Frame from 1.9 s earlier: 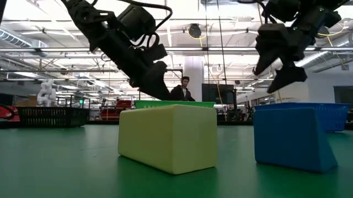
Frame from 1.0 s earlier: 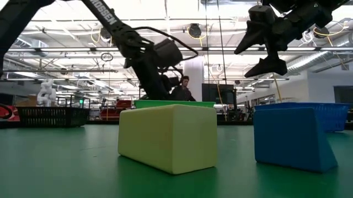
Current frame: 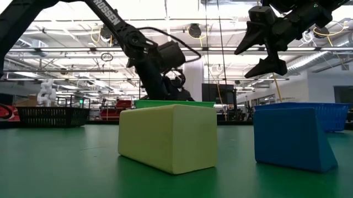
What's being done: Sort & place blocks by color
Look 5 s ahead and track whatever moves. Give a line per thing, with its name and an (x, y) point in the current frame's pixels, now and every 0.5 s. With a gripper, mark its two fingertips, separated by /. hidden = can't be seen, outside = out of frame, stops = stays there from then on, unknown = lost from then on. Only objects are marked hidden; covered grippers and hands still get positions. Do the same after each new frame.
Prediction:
small blue block: hidden (176, 97) (208, 50) (205, 48) (203, 47) (198, 52) (210, 36) (208, 45) (207, 44) (207, 44) (210, 52)
robot's left gripper: (169, 123)/(176, 124) (178, 94)/(184, 93) (208, 54)/(213, 55) (203, 49)/(210, 50) (202, 47)/(208, 49) (192, 54)/(199, 57) (207, 36)/(214, 37) (207, 38)/(213, 40) stops
robot's right gripper: (236, 52)/(246, 73) (238, 53)/(243, 71) (221, 30)/(227, 54) (206, 8)/(207, 39) (208, 5)/(208, 38) (207, 25)/(213, 53) (204, 25)/(209, 51) (198, 38)/(200, 48) (198, 39)/(200, 45) (199, 38)/(200, 44) (198, 33)/(201, 50)

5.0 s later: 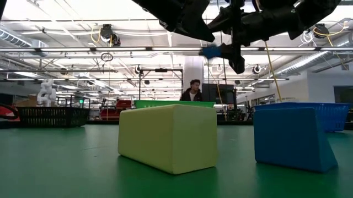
robot's left gripper: (207, 38)/(212, 39) (207, 41)/(211, 42) (166, 81)/(171, 84) (139, 89)/(145, 93) (138, 87)/(142, 91) (142, 81)/(146, 84) (144, 78)/(148, 81) (144, 78)/(148, 81) (144, 78)/(148, 81) (145, 78)/(149, 80) (191, 36)/(195, 35)
robot's right gripper: (198, 33)/(201, 50) (203, 42)/(209, 65) (213, 47)/(216, 70) (217, 36)/(220, 64) outside/(256, 30) outside outside outside outside outside (282, 35)/(285, 49)

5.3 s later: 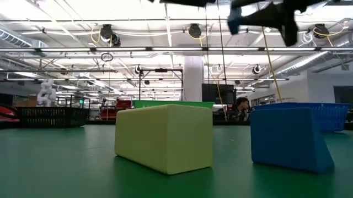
long blue block: (234, 19) (202, 3) (195, 7) (174, 4) (154, 1) hidden hidden hidden hidden hidden hidden
robot's left gripper: (205, 4)/(214, 0) outside (201, 4)/(204, 4) outside outside outside outside outside outside (13, 49)/outside (21, 49)/outside
robot's right gripper: (234, 9)/(237, 19) outside/(210, 6) outside/(205, 9) outside/(209, 4) outside/(265, 23) outside outside outside outside outside outside

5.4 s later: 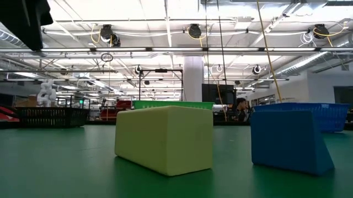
robot's left gripper: (38, 48)/(22, 28) (71, 47)/(62, 31) (102, 37)/(99, 18) (114, 29)/(110, 10) (121, 33)/(117, 17) (121, 33)/(117, 17) (121, 33)/(118, 17) (121, 33)/(118, 17) (121, 33)/(118, 17) (121, 32)/(118, 16) (120, 60)/(118, 49)
robot's right gripper: outside outside (281, 84)/(287, 87) (277, 96)/(288, 103) (246, 31)/(247, 50) (247, 62)/(242, 66) (284, 109)/(266, 106) (293, 132)/(271, 126) (294, 133)/(281, 130) (260, 111)/(254, 110) (267, 91)/(264, 93)

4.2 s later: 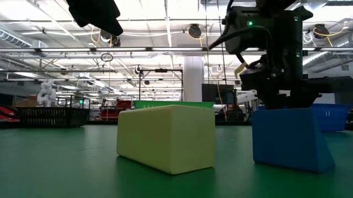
robot's left gripper: (121, 33)/(117, 17) (123, 41)/(120, 27) (125, 54)/(124, 41) (118, 49)/(115, 33) (127, 39)/(124, 19) (154, 11)/(154, 6) outside outside outside outside outside
robot's right gripper: (292, 133)/(281, 130) (231, 85)/(231, 85) (286, 94)/(282, 97) (315, 132)/(313, 129) (306, 131)/(306, 131) outside/(196, 8) outside outside outside outside outside

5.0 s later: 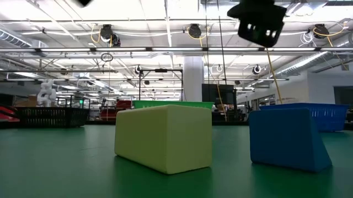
blue wedge block: (288, 140) (288, 140) (288, 140) (288, 140) (288, 140) (275, 140) (261, 131) hidden hidden (172, 8) (168, 20)
robot's left gripper: outside outside outside outside outside outside outside outside outside (141, 4)/outside (156, 34)/(170, 13)
robot's right gripper: outside outside outside/(227, 25) outside/(260, 45) (306, 36)/(259, 76) (276, 144)/(250, 138) (244, 143)/(237, 140) (202, 1)/(200, 22) outside (156, 13)/(161, 8) (156, 31)/(160, 22)

